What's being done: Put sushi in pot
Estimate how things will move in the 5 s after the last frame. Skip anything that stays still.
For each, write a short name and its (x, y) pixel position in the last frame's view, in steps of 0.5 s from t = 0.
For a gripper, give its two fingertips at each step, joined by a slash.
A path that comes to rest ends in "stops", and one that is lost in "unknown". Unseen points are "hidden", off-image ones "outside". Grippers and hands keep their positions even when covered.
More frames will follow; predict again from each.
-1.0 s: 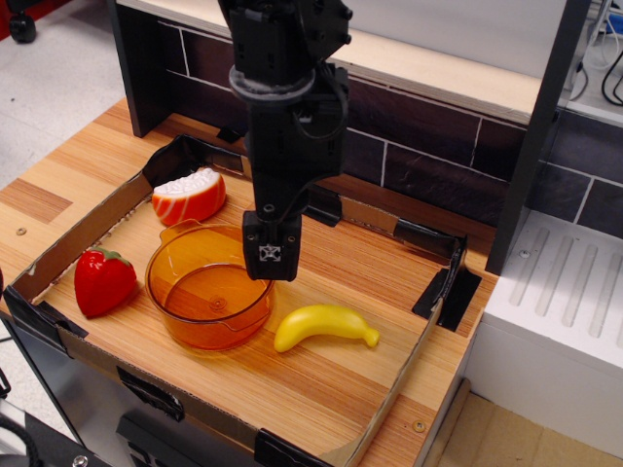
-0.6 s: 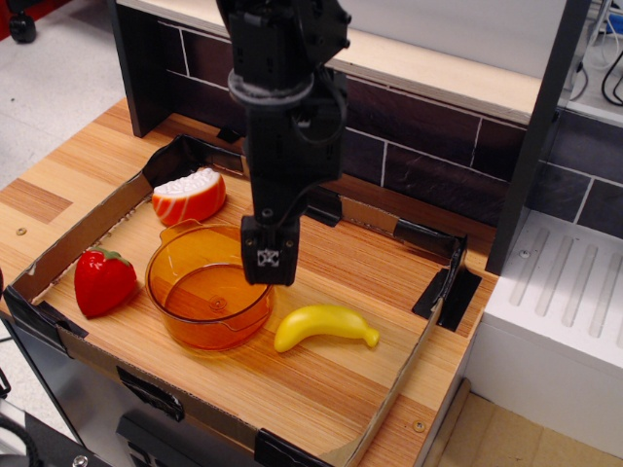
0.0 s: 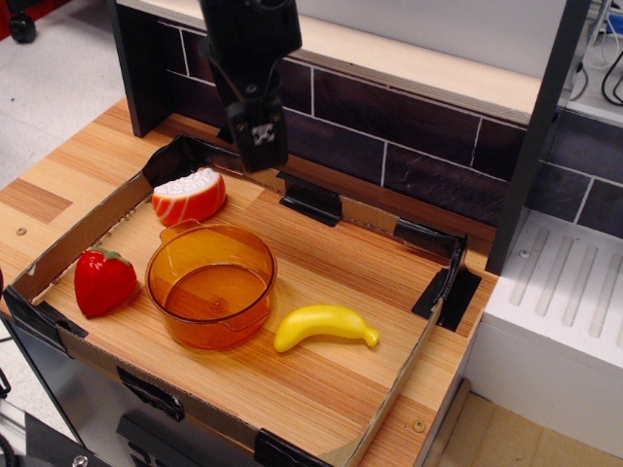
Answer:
orange and white salmon sushi: (189, 197) (189, 197) (189, 197) (189, 197) (189, 197) (188, 191) (185, 156) (201, 182) (191, 252) (203, 277) (205, 295)
black robot gripper: (265, 167)/(244, 133) (243, 152)/(203, 120) (229, 165)/(190, 134) (222, 186)/(183, 157) (226, 204)/(187, 176) (220, 206)/(190, 180) (220, 167)/(189, 142) (243, 201)/(212, 172) (232, 276)/(203, 244) (237, 290)/(205, 244) (239, 263)/(205, 216)

